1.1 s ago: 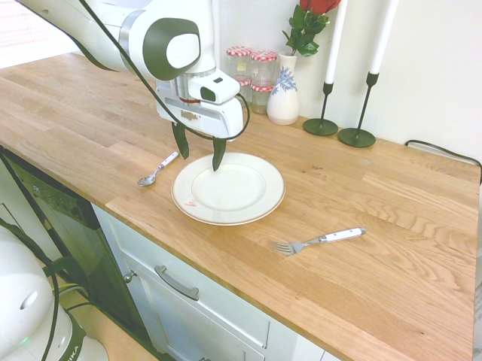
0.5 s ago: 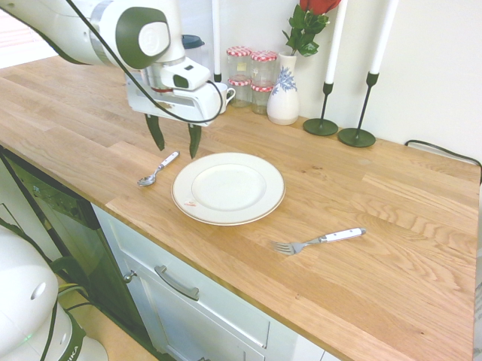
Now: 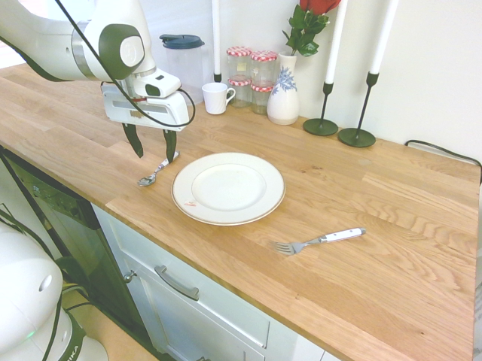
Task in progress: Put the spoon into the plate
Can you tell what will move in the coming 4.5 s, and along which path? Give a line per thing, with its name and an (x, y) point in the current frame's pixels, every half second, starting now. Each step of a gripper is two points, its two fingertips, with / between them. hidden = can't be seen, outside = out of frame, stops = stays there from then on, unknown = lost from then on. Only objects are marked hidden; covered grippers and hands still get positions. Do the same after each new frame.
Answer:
white-handled spoon: (157, 170) (157, 170) (157, 170) (154, 169) (156, 158) (158, 146) (164, 138) (191, 156) (217, 173) (239, 187)
gripper: (170, 159)/(143, 154) (172, 163)/(146, 156) (175, 161)/(150, 155) (168, 158)/(153, 154) (162, 156)/(158, 155) (163, 149)/(162, 149) (188, 123)/(187, 123) (239, 140)/(238, 140) (262, 161)/(260, 160) (258, 175)/(257, 175)

